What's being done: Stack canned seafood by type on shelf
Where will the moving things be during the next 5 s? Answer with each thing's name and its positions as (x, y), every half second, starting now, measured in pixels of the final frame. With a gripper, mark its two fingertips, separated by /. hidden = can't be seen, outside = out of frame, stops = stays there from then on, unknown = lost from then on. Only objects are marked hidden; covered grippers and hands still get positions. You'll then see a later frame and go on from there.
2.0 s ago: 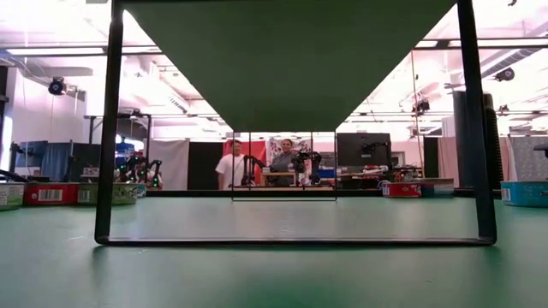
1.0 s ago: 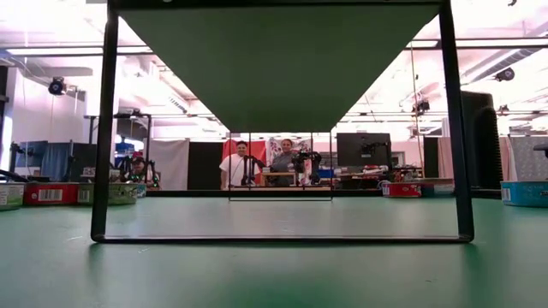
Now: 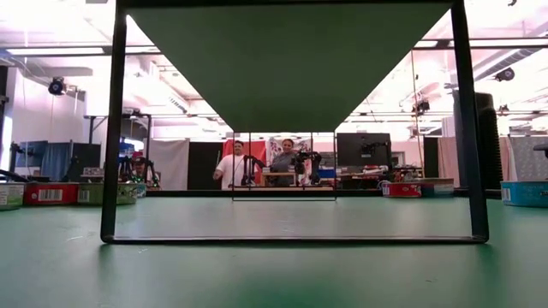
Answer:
green seafood can: (107, 193) (107, 193) (107, 193) (107, 193) (107, 193) (107, 193) (107, 193) (107, 193) (116, 194) (140, 196) (164, 198)
left gripper: outside outside outside outside outside outside (86, 25)/(81, 23) (95, 102)/(89, 99) (102, 166)/(97, 163) (102, 182)/(102, 179) (102, 198)/(106, 195)

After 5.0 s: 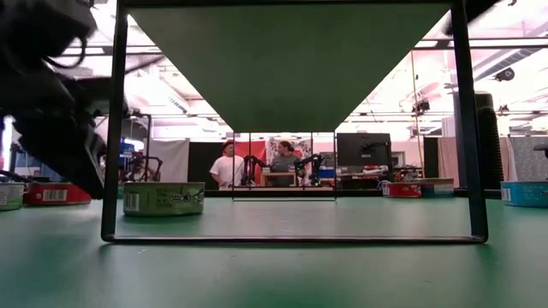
black metal-framed shelf: (289, 92) (296, 93) (324, 93) (319, 92) (309, 90) (278, 87) stops
green seafood can: (164, 198) (210, 197) (247, 197) (265, 197) (278, 198) (278, 198) (301, 198) (309, 197) (318, 197) stops
left gripper: (102, 198)/(106, 195) (176, 207)/(179, 204) (176, 196)/(181, 192) (210, 203)/(213, 198) (230, 207)/(233, 202) (197, 204)/(200, 199) (264, 200)/(266, 195) (254, 199)/(257, 194) (245, 198)/(247, 193) stops
right gripper: outside (530, 145)/(523, 142) (481, 193)/(474, 190) (493, 137)/(485, 133) (492, 95)/(485, 91) (444, 110)/(438, 106) (472, 137)/(467, 133) (433, 155)/(428, 151) (395, 174)/(390, 169) (395, 198)/(384, 189) (385, 192)/(378, 180)

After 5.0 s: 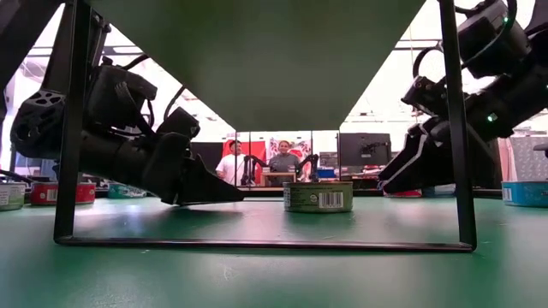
green seafood can: (318, 197) (318, 197) (318, 197) (321, 197) (318, 196) (336, 193) (377, 191) hidden hidden hidden hidden
left gripper: (242, 199)/(244, 195) (245, 199)/(247, 195) (270, 203)/(272, 196) (289, 202)/(292, 195) (298, 201)/(299, 195) (268, 198)/(268, 192) (208, 188)/(210, 183) (184, 169)/(186, 164) (169, 191)/(171, 187) (169, 176)/(172, 171) (171, 169)/(175, 163)
right gripper: (385, 192)/(378, 180) (379, 187)/(373, 175) (359, 188)/(353, 178) (335, 194)/(335, 184) (315, 199)/(323, 188) (334, 196)/(335, 186) (382, 194)/(372, 184) outside outside outside (340, 94)/(335, 91)

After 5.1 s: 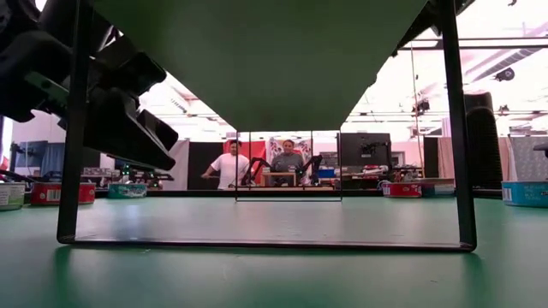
left gripper: (171, 169)/(176, 163) (156, 190)/(160, 186) (169, 136)/(174, 133) (197, 116)/(201, 114) (216, 109)/(219, 107) outside outside outside outside outside outside
right gripper: (340, 94)/(335, 91) (337, 106)/(331, 103) (336, 106)/(330, 103) (335, 106)/(329, 103) (334, 106)/(328, 103) stops

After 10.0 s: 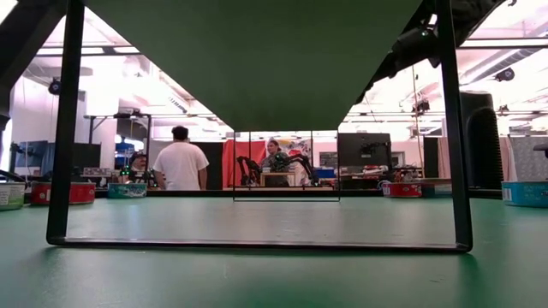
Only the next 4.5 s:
black metal-framed shelf: (274, 87) (273, 87) (274, 87) (283, 87) (288, 87) (286, 87) (276, 94) (268, 101) stops
left gripper: outside outside outside outside outside outside (183, 26)/(190, 25) (164, 28)/(170, 27) (104, 76)/(109, 73) (60, 140)/(66, 139)
right gripper: (333, 113)/(324, 110) (330, 118)/(321, 114) (330, 121)/(322, 118) (341, 121)/(334, 118) (358, 119)/(354, 116) (354, 129)/(350, 125) (331, 145)/(327, 141) (323, 145)/(319, 142) (347, 143)/(343, 140) (371, 143)/(367, 140)

